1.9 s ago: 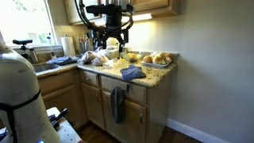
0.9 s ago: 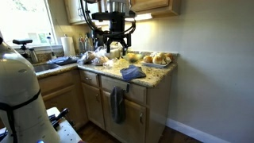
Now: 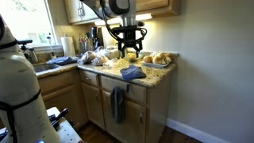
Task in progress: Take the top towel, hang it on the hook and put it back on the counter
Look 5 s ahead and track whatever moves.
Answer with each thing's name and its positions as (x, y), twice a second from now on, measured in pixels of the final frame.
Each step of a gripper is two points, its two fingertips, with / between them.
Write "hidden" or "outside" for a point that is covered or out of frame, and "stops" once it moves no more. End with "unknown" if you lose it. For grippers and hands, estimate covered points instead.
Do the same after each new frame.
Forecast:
gripper: (138, 57)/(125, 57) (138, 58)/(126, 58) (142, 59)/(131, 59) (143, 60)/(132, 60) (141, 62)/(130, 62) (141, 64)/(131, 65) (142, 68)/(132, 68) (139, 70)/(134, 70) (137, 69)/(135, 69) (136, 66)/(134, 66) (136, 65)/(133, 66)

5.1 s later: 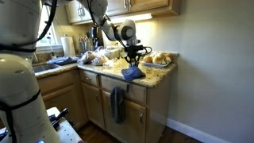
gripper: (136, 66)/(132, 67) (134, 68)/(133, 68) (135, 66)/(134, 66) (136, 61)/(135, 61) (132, 60)/(132, 60) (134, 62)/(131, 63) (136, 62)/(131, 63) (142, 66)/(133, 68) (142, 68)/(135, 69) (140, 69)/(138, 69) (139, 68)/(138, 68)

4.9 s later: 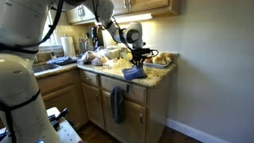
gripper: (139, 69)/(138, 69) (139, 62)/(138, 62) (135, 60)/(134, 60) (137, 68)/(136, 68) (143, 70)/(138, 71) (147, 66)/(138, 68) (149, 66)/(138, 67) (148, 72)/(139, 70) (148, 74)/(140, 71) (145, 73)/(141, 72) (143, 71)/(142, 70)

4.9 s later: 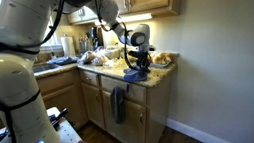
blue towel: (137, 74) (136, 71) (136, 70) (135, 73) (134, 76) (134, 76) (135, 75) (135, 71) (135, 68) (130, 68) (120, 74)
gripper: (144, 72)/(142, 71) (141, 65)/(139, 65) (139, 61)/(138, 61) (139, 65)/(137, 65) (139, 69)/(138, 69) (141, 68)/(137, 68) (140, 68)/(139, 68) (138, 63)/(137, 63) (137, 58)/(136, 58) (134, 56)/(133, 56) (124, 64)/(123, 64)

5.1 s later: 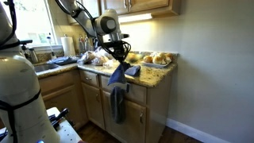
blue towel: (119, 75) (119, 76) (117, 79) (112, 87) (109, 93) (109, 94) (110, 96) (113, 101) (115, 102) (117, 103) (119, 104)
gripper: (124, 65)/(123, 65) (123, 65)/(122, 65) (122, 68)/(121, 68) (117, 75)/(116, 75) (114, 82)/(113, 82) (114, 82)/(113, 82) (114, 83)/(113, 84) (116, 88)/(115, 88) (119, 89)/(118, 89) (122, 91)/(121, 92) (122, 93)/(121, 93)

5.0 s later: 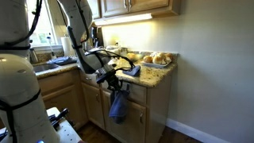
blue towel: (119, 104) (120, 106) (121, 107) (118, 104) (117, 103) (116, 107) (118, 109) (119, 107) (119, 106) (117, 108) (123, 110)
gripper: (122, 93)/(121, 93) (122, 95)/(121, 96) (124, 96)/(123, 96) (122, 93)/(121, 93) (119, 92)/(118, 93) (118, 96)/(117, 97) (120, 98)/(119, 98) (122, 95)/(121, 96) (122, 95)/(121, 95) (120, 96)/(119, 97) (122, 97)/(120, 99)

